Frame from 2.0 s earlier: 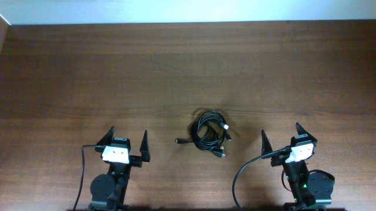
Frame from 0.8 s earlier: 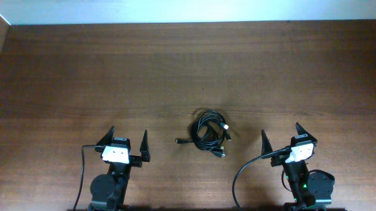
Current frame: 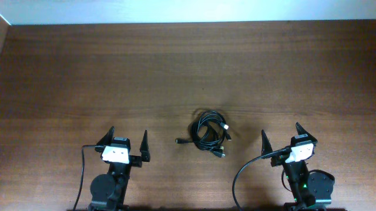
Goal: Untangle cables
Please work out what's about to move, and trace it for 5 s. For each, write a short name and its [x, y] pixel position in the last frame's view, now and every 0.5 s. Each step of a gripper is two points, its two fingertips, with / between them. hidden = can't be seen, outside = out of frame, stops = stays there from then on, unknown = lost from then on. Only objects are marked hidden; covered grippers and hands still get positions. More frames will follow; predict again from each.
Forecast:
tangled black cable bundle: [208, 132] [208, 132] [208, 132] [208, 132] [208, 132] [208, 132] [208, 132] [208, 132] [205, 133] [201, 127] [203, 109]
robot's left gripper: [115, 127]/[146, 131] [115, 127]/[146, 131] [112, 128]/[144, 131] [129, 112]/[158, 121] [152, 107]/[174, 124] [155, 107]/[176, 125] [152, 108]/[174, 125] [134, 113]/[162, 119] [134, 111]/[162, 117] [126, 111]/[155, 114] [129, 112]/[157, 114]
robot's right gripper: [263, 130]/[294, 124] [263, 130]/[294, 124] [263, 130]/[294, 124] [263, 130]/[295, 124] [264, 130]/[295, 124] [264, 129]/[296, 122] [266, 136]/[295, 134] [228, 118]/[250, 121] [215, 131]/[237, 128] [208, 131]/[221, 127] [215, 127]/[215, 127]

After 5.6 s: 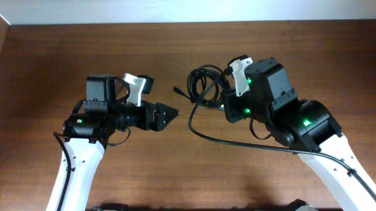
tangled black cable bundle: [206, 87] [197, 100] [191, 103] [190, 105] [186, 99] [184, 89] [186, 83] [191, 92] [196, 111] [198, 111] [201, 109]
robot's left gripper: [157, 108]/[178, 112] [163, 96]/[180, 105] [170, 99]/[178, 104] [168, 98]/[181, 106] [176, 103]/[178, 104] [167, 95]/[168, 93] [171, 83]/[172, 81] [173, 94]/[175, 96] [190, 108]/[191, 110] [191, 103]/[192, 106] [192, 100]/[193, 103]
robot's right gripper: [224, 94]/[224, 94] [214, 105]/[214, 105] [207, 109]/[207, 109] [204, 111]/[204, 111] [199, 115]/[205, 109] [205, 109]/[229, 104] [202, 101]/[225, 101] [207, 112]/[228, 96] [210, 112]/[215, 105] [220, 99]/[227, 93] [205, 114]/[214, 104]

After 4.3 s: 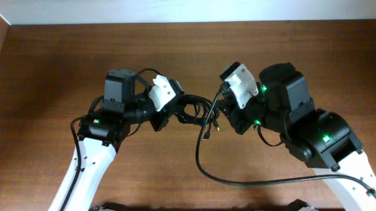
tangled black cable bundle: [196, 111] [200, 110] [201, 107] [199, 101] [195, 90] [201, 84] [204, 83] [205, 85] [205, 87] [191, 80] [210, 84]
robot's left gripper: [183, 102]/[185, 105] [192, 103]/[193, 106] [190, 93]/[191, 95] [189, 93]/[190, 96] [180, 85]/[182, 86] [173, 79]/[175, 79] [195, 82]/[197, 82] [202, 84]/[204, 85] [193, 86]/[195, 87] [168, 80]/[171, 81] [195, 82]/[197, 83]
robot's right gripper: [216, 103]/[223, 96] [209, 109]/[216, 101] [206, 115]/[211, 109] [211, 103]/[211, 103] [239, 91]/[239, 91] [217, 103]/[240, 95] [206, 99]/[217, 95] [217, 93]/[221, 91] [218, 92]/[218, 92] [227, 97]/[229, 96] [211, 99]/[224, 94]

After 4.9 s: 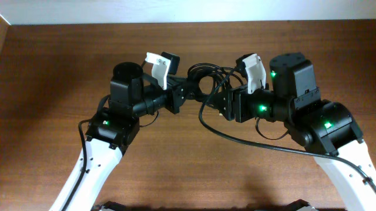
tangled black cable bundle: [210, 84] [211, 84] [205, 85] [202, 84] [218, 85] [230, 87] [223, 87] [211, 70] [231, 77] [231, 91] [223, 94]
robot's left gripper: [194, 82]/[196, 83] [196, 82]/[198, 83] [191, 86]/[193, 87] [182, 83]/[184, 83] [210, 82]/[212, 83] [219, 86]/[221, 87] [187, 69]/[189, 69] [196, 69]/[198, 69] [217, 82]/[219, 82] [215, 83]/[216, 83] [209, 71]/[210, 71]
robot's right gripper: [211, 99]/[226, 94] [213, 97]/[213, 97] [234, 100]/[234, 100] [235, 100]/[258, 100] [215, 100]/[232, 97] [231, 95]/[231, 95] [231, 122]/[231, 122] [222, 115]/[238, 111] [226, 100]/[234, 99] [225, 124]/[225, 124] [238, 140]/[238, 140]

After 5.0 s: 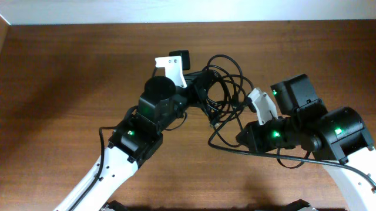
tangled black cable bundle: [223, 94] [213, 107] [211, 114] [209, 121] [210, 126] [209, 114] [208, 102] [209, 97] [212, 117] [214, 128] [220, 138]
robot's left gripper: [209, 71]/[210, 71] [207, 86]/[208, 87] [215, 95]/[216, 96] [216, 110]/[216, 111] [218, 103]/[215, 128] [191, 77]/[205, 102] [210, 86]/[212, 88] [196, 73]/[198, 75] [218, 97]/[218, 101] [216, 108]/[216, 111] [232, 117]/[231, 120]
robot's right gripper: [238, 140]/[238, 140] [246, 121]/[266, 122] [224, 120]/[244, 111] [223, 126]/[239, 108] [225, 117]/[225, 116] [237, 97]/[237, 96] [228, 103]/[228, 103] [220, 109]/[247, 97] [243, 93]/[271, 98] [231, 113]/[252, 112] [231, 120]/[250, 118]

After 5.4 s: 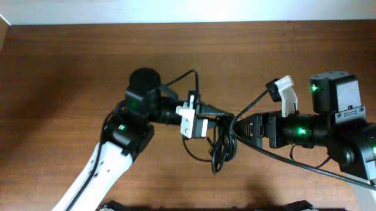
tangled black cable bundle: [220, 142] [211, 118] [217, 100] [231, 100] [237, 119] [235, 138] [232, 144] [226, 125] [240, 100] [252, 97] [227, 107]
robot's left gripper: [233, 117]/[232, 120] [209, 90]/[211, 93] [208, 76]/[210, 79] [206, 68]/[226, 91] [200, 75]/[222, 108] [212, 92]/[225, 129] [228, 125]/[228, 133] [211, 99]/[211, 99] [178, 86]/[178, 86] [165, 82]/[191, 96] [200, 86]/[216, 113]
robot's right gripper: [233, 127]/[253, 123] [232, 124]/[252, 112] [232, 121]/[248, 104] [242, 115]/[242, 114] [254, 129]/[254, 129] [251, 145]/[251, 145] [247, 146]/[248, 146] [246, 139]/[246, 138] [256, 110]/[256, 110] [255, 106]/[255, 106] [237, 121]/[237, 121]

